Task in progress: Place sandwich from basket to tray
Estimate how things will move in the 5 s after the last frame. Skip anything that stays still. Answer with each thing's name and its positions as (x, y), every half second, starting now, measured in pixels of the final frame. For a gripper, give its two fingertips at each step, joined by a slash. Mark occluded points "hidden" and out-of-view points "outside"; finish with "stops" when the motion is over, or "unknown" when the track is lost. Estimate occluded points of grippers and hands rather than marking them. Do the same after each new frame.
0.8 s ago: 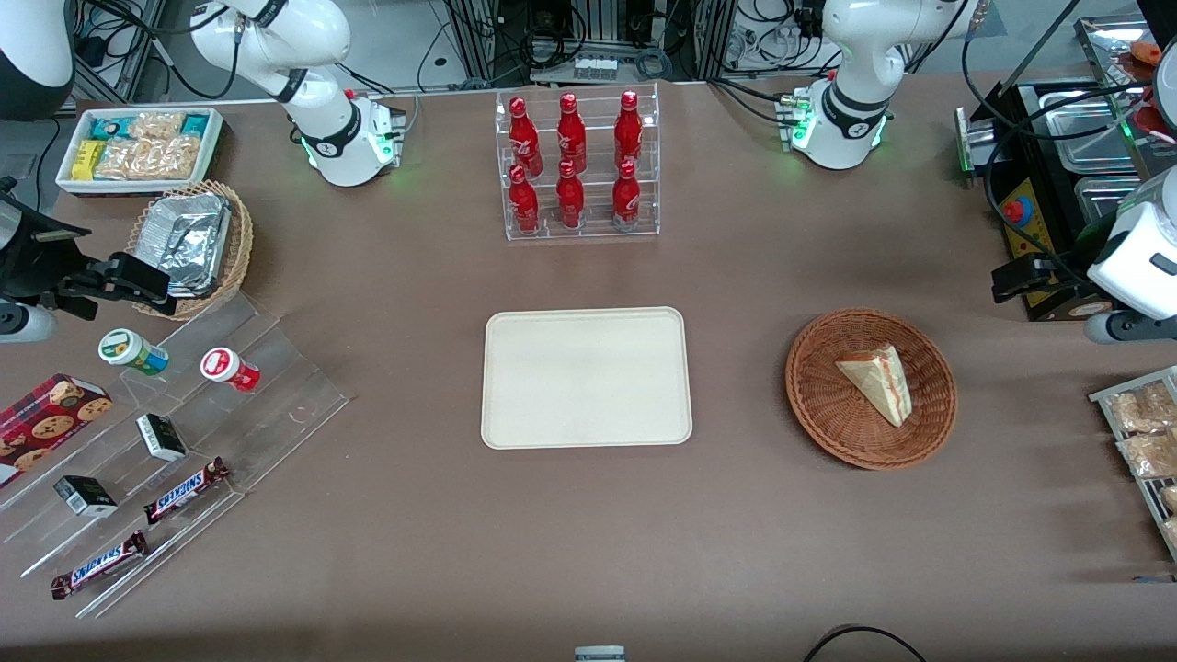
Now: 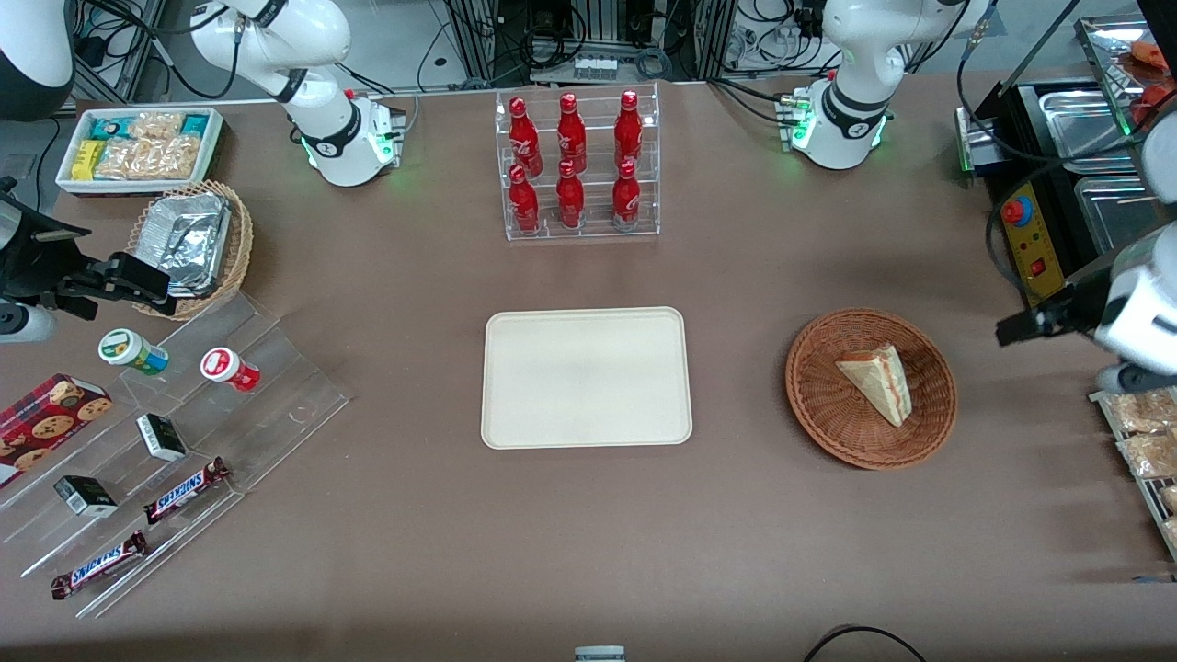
triangular sandwich: (879, 383) (879, 383) (879, 383) (879, 383) (879, 383) (876, 382) (846, 375) (815, 368) (747, 366) (649, 366) (598, 365)
gripper: (1000, 341)/(1069, 327) (941, 395)/(987, 364) (890, 398)/(928, 366) (878, 388)/(912, 355) (873, 383)/(906, 351) (870, 381)/(898, 352) (872, 380)/(881, 370) (846, 359)/(853, 354) (749, 342)/(757, 338) (631, 341)/(640, 340) (596, 343)/(604, 343)

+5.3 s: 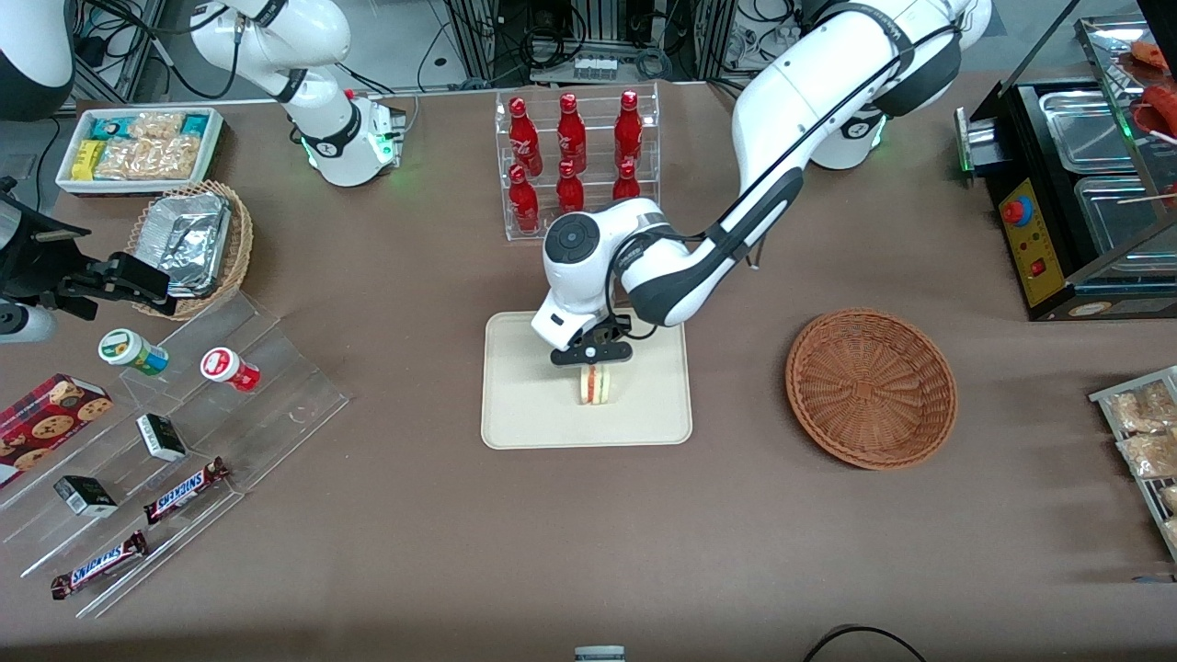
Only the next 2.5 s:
gripper: (591, 348)/(599, 347) (584, 354)/(602, 352) (596, 363)/(650, 347) (730, 346)/(790, 318) (831, 332)/(897, 307) (980, 276)/(1054, 269)

